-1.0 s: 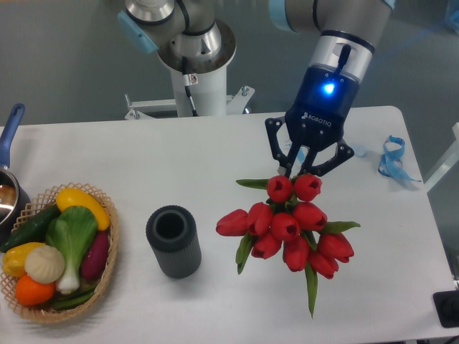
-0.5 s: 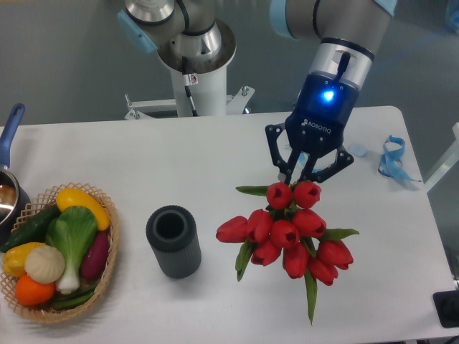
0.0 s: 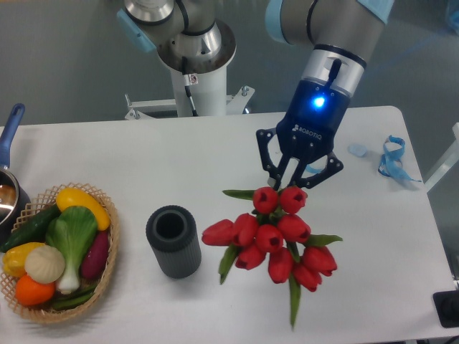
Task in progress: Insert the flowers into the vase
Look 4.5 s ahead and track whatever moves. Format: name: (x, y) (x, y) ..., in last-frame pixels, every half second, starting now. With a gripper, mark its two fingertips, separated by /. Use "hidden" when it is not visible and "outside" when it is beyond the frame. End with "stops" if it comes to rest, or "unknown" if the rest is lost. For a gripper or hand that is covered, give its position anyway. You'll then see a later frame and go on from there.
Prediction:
red tulip bouquet: (273, 239) (212, 207) (163, 153) (135, 153) (124, 168) (135, 190) (146, 209) (153, 221) (156, 229) (153, 229)
gripper: (280, 208)/(274, 205) (231, 195)/(226, 191) (184, 168)/(180, 164) (152, 169)/(149, 165) (142, 183)/(139, 179) (153, 201)/(150, 196) (162, 214)/(159, 209) (166, 224)/(161, 217) (195, 233)/(168, 198) (234, 222)/(202, 193)

